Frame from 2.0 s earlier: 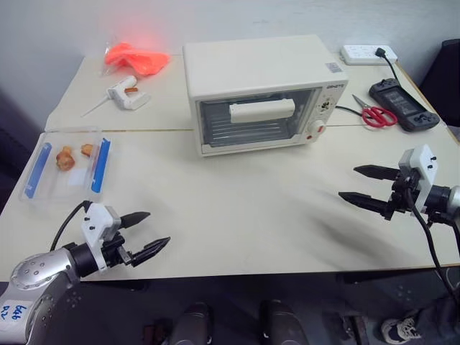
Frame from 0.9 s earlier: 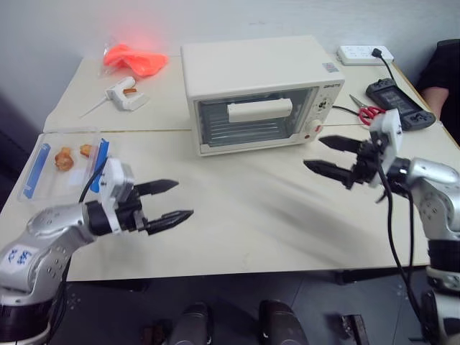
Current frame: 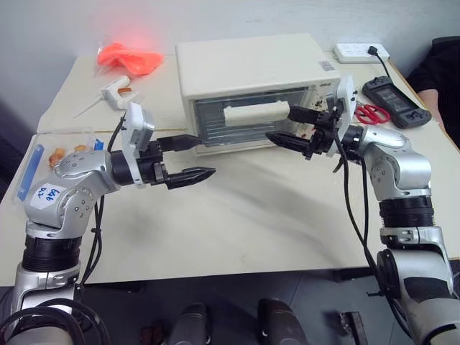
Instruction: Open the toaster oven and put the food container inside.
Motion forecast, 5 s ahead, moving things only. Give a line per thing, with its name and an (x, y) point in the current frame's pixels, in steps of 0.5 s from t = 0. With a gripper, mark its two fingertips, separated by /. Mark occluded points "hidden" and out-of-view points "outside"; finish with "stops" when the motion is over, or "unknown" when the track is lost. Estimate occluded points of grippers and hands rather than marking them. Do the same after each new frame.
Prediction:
glass toaster oven door with white handle: (252, 120) (252, 138) (255, 145) (258, 162) (259, 175) stops
clear food container with blue clips: (65, 165) (65, 165) (65, 165) (65, 165) (65, 165) (65, 165) (71, 159) (68, 158) (80, 152) (127, 175) (213, 162)
left gripper: (203, 140)/(216, 170) (203, 97)/(216, 119) (213, 126)/(220, 135) (220, 159)/(223, 162) (193, 173)/(202, 176) (126, 147)/(151, 153) (57, 175)/(66, 183) (57, 178)/(65, 183) (74, 176)/(78, 178) (88, 180)/(98, 194) (175, 157)/(176, 172)
right gripper: (280, 111)/(265, 134) (279, 142)/(265, 166) (283, 149)/(268, 173) (314, 158)/(302, 186) (325, 149)/(315, 182) (308, 140)/(300, 174) (298, 132)/(291, 166) (298, 138)/(290, 175) (304, 130)/(295, 167) (320, 142)/(310, 174) (335, 153)/(321, 182)

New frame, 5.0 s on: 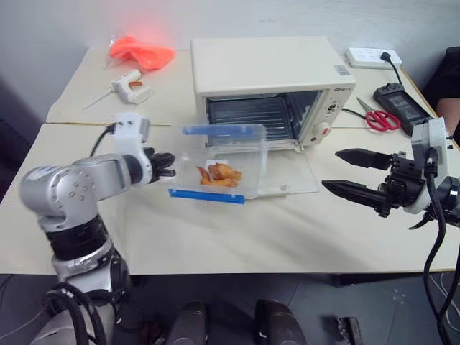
clear food container with blue clips: (213, 162) (247, 161) (266, 171) (262, 176) (256, 178) (259, 177) (257, 165) (253, 150) (253, 119) stops
left gripper: (175, 157)/(176, 172) (205, 153)/(206, 166) (230, 147)/(230, 151) (223, 138)/(223, 142) (196, 119)/(197, 121) (195, 212)/(195, 215) (213, 199)/(213, 201) (227, 179)/(226, 182) (231, 136)/(231, 140) (207, 131)/(210, 141) (173, 132)/(179, 158)
right gripper: (335, 153)/(321, 182) (345, 161)/(328, 189) (351, 162)/(332, 189) (352, 162)/(334, 186) (342, 168)/(339, 175) (284, 232)/(283, 235) (287, 201)/(287, 203) (284, 173)/(283, 175) (280, 138)/(279, 141) (295, 158)/(294, 160) (308, 197)/(307, 199)

